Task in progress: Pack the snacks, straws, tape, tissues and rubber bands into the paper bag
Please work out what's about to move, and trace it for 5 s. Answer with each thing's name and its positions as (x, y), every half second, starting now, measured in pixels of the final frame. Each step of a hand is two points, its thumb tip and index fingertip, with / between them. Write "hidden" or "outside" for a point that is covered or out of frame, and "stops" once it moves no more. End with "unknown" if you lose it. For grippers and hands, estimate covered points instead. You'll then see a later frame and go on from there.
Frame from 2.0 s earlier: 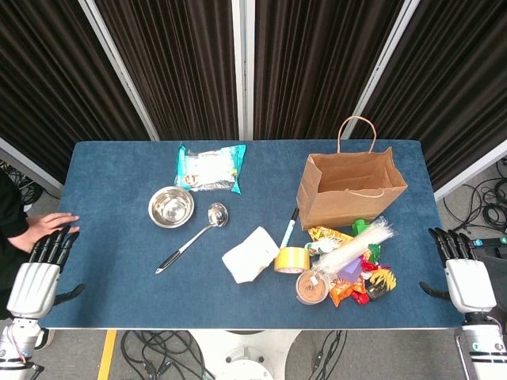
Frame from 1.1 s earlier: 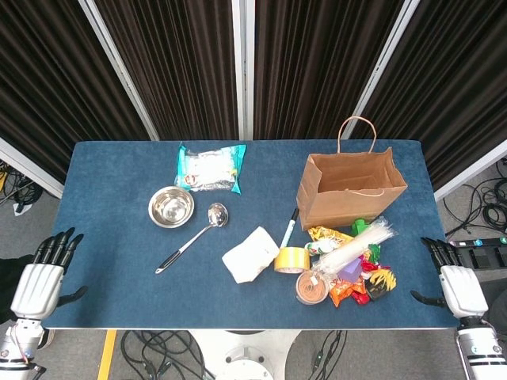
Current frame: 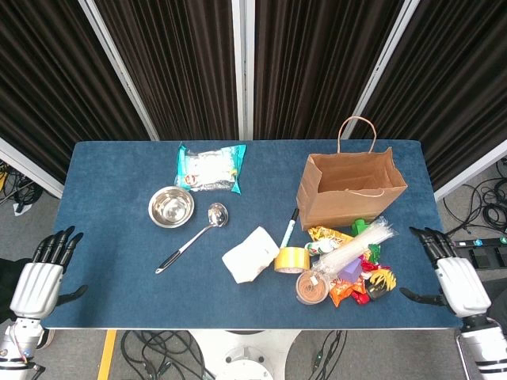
colourful feather shuttlecock: (372, 264) (372, 264) (372, 264) (371, 263) (371, 263) (377, 265) (385, 268) (393, 263) (402, 216) (407, 154) (395, 147)
right robot hand: (400, 289)/(410, 228) (402, 302)/(410, 245) (388, 294)/(399, 253) (375, 284)/(387, 253) (362, 270)/(373, 248) (367, 267)/(377, 247) (376, 263)/(383, 246) (384, 247)/(389, 235) (383, 193)/(391, 176) (392, 138)/(406, 119) (380, 145)/(392, 122)

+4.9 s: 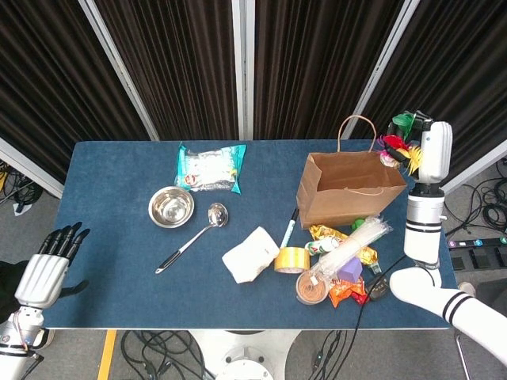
colourful feather shuttlecock: (399, 145) (376, 154) (360, 187) (350, 188) stops
bundle of clear straws: (349, 249) (349, 249) (349, 249) (349, 249) (349, 249) (349, 249) (349, 249) (348, 249) (344, 250) (343, 251) (335, 271)
right robot hand: (386, 143)/(395, 121) (356, 154)/(378, 123) (353, 154)/(367, 112) (328, 171)/(339, 120) (328, 257)/(317, 216) (356, 286)/(336, 257) (367, 263)/(350, 239) (368, 254)/(353, 229) (363, 250)/(348, 227) (361, 248)/(345, 226) (354, 269)/(338, 246)
human hand: outside outside outside (12, 215)/(23, 236) (28, 210)/(24, 218) (36, 203)/(27, 204) (38, 209)/(33, 207) (36, 209)/(33, 206) (36, 211)/(34, 207) stops

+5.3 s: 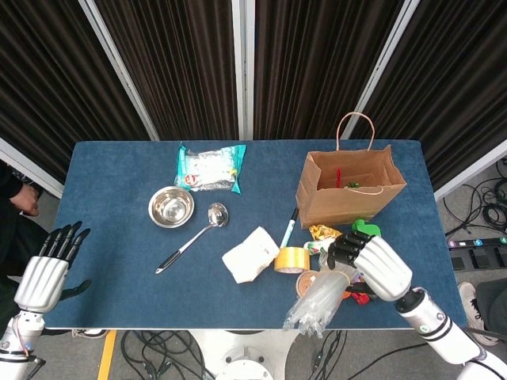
bundle of clear straws: (327, 291) (364, 190) (384, 160) (377, 158) (374, 157) (353, 158) (346, 158) stops
left robot hand: (90, 281)/(90, 230) (89, 282)/(88, 230) (87, 283)/(87, 230) (87, 283)/(87, 231) (87, 283)/(88, 232) (88, 282)/(88, 230) (89, 281)/(88, 229) (89, 282)/(88, 230) (87, 283)/(85, 231) (83, 284)/(80, 232) (80, 284)/(76, 231)
right robot hand: (347, 289)/(330, 264) (376, 199)/(373, 162) (364, 170)/(390, 146) (357, 169)/(382, 145) (355, 170)/(379, 146) (351, 177)/(365, 129) (333, 185)/(348, 123) (315, 241)/(310, 184) (311, 277)/(296, 229) (313, 279)/(300, 236) (303, 278)/(294, 235)

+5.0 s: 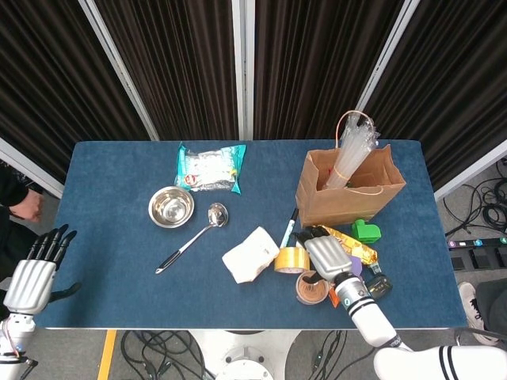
bundle of clear straws: (349, 161) (349, 161) (349, 161) (349, 161) (349, 161) (349, 161) (349, 161) (352, 162) (354, 161) (359, 160) (361, 161)
yellow tape roll: (292, 260) (292, 260) (292, 259) (291, 256) (288, 240) (292, 194) (334, 145) (344, 161) (343, 173) (321, 195) (323, 193)
white tissue pack: (250, 255) (250, 255) (250, 254) (249, 253) (249, 258) (254, 278) stops
right robot hand: (303, 279)/(294, 235) (299, 273)/(289, 237) (297, 271)/(289, 239) (296, 267)/(290, 238) (294, 254)/(290, 222) (298, 212)/(298, 176) (339, 166)/(343, 129) (346, 179)/(351, 143) (348, 186)/(350, 147) (338, 179)/(346, 113) (306, 198)/(306, 132)

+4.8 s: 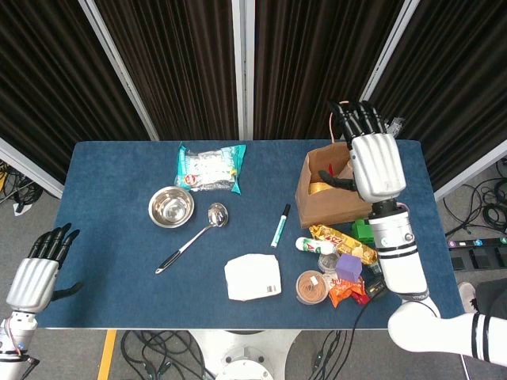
white tissue pack: (253, 277) (253, 277) (253, 277) (253, 277) (256, 279) (265, 288) (259, 268) (240, 230) (295, 144) (341, 137) (344, 153)
left robot hand: (82, 283)/(78, 230) (79, 283)/(74, 231) (75, 284)/(69, 231) (77, 287)/(71, 234) (77, 289)/(71, 237) (75, 289)/(70, 237) (75, 288)/(70, 235) (77, 286)/(71, 233) (79, 284)/(74, 232) (81, 287)/(78, 234) (82, 287)/(78, 234)
right robot hand: (320, 173)/(331, 103) (278, 249)/(256, 191) (282, 291)/(249, 243) (275, 297)/(243, 254) (276, 296)/(252, 256) (278, 294)/(265, 267) (273, 273)/(264, 253) (261, 239)/(253, 217) (322, 165)/(317, 135) (360, 154)/(356, 128) (357, 163)/(353, 139)

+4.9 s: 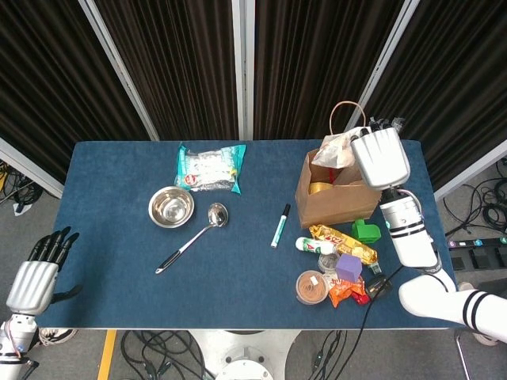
white tissue pack: (341, 149) (355, 169) stops
clear tub of rubber bands: (312, 287) (312, 287) (312, 287) (312, 287) (312, 287) (312, 287) (312, 287) (312, 288) (313, 290) (307, 275) (300, 202)
right robot hand: (356, 161)/(352, 139) (358, 174)/(356, 142) (356, 160)/(346, 106) (306, 178)/(299, 125) (307, 255)/(283, 211) (328, 296)/(297, 261) (333, 307)/(299, 266) (333, 308)/(299, 266) (328, 306)/(299, 271) (320, 293)/(296, 258) (313, 228)/(293, 185)

